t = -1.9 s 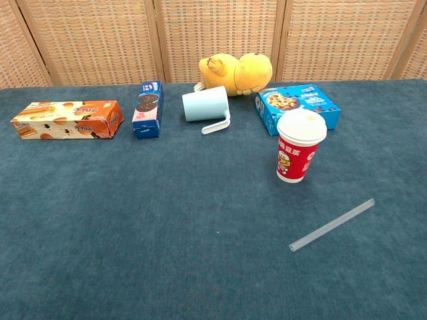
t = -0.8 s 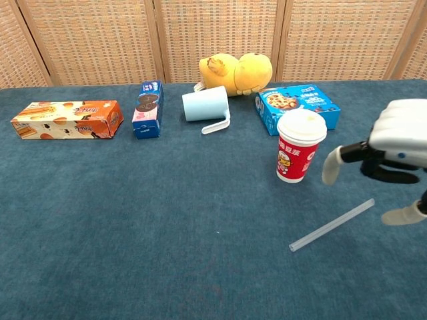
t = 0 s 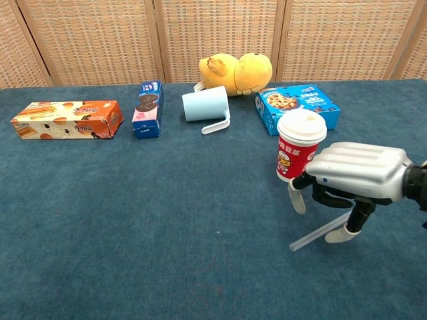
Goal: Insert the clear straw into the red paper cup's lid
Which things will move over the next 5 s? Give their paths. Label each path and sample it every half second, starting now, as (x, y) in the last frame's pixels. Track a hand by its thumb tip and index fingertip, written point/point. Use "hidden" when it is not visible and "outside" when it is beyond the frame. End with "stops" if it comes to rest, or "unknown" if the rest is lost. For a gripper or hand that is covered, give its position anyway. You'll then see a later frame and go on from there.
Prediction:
clear plastic straw: (332, 225) (332, 225) (332, 225) (333, 227) (332, 229) (326, 231) (324, 227) (341, 167) (358, 61) (311, 19) (290, 45)
right robot hand: (328, 238)/(302, 211) (322, 239)/(304, 221) (320, 243)/(304, 228) (324, 241)/(317, 230) (322, 243)/(318, 233) (316, 244)/(309, 234) (313, 241)/(308, 233) (333, 176)/(329, 166) outside outside (277, 13)/(282, 4)

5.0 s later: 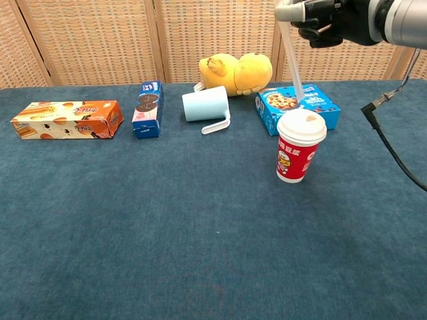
clear plastic straw: (288, 47) (294, 52) (292, 58) (291, 62) (292, 67) (292, 78) (296, 86) (302, 97) (303, 97) (301, 91) (296, 86)
red paper cup with white lid: (298, 145) (298, 145) (298, 145) (298, 145) (298, 145) (298, 145) (300, 145) (305, 146) (306, 145) (296, 144) (272, 143)
right robot hand: (277, 13)/(282, 4) (284, 28)/(289, 20) (283, 39)/(287, 32) (282, 44)/(285, 36) (281, 49)/(285, 41) (279, 59)/(282, 52) (283, 69)/(286, 61) (288, 80)/(291, 72) (289, 81)/(292, 73) (293, 76)/(296, 68) (300, 72)/(303, 63)

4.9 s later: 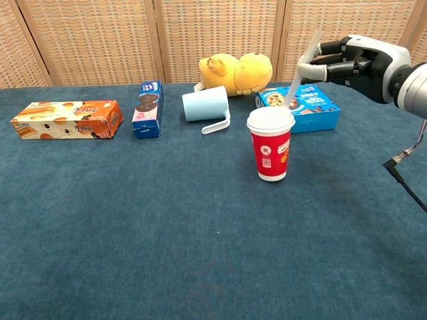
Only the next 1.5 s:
clear plastic straw: (296, 82) (297, 97) (298, 113) (298, 131)
red paper cup with white lid: (271, 142) (276, 145) (282, 147) (285, 149)
right robot hand: (300, 69)/(304, 59) (302, 82)/(298, 75) (304, 95)/(293, 85) (304, 105)/(291, 80)

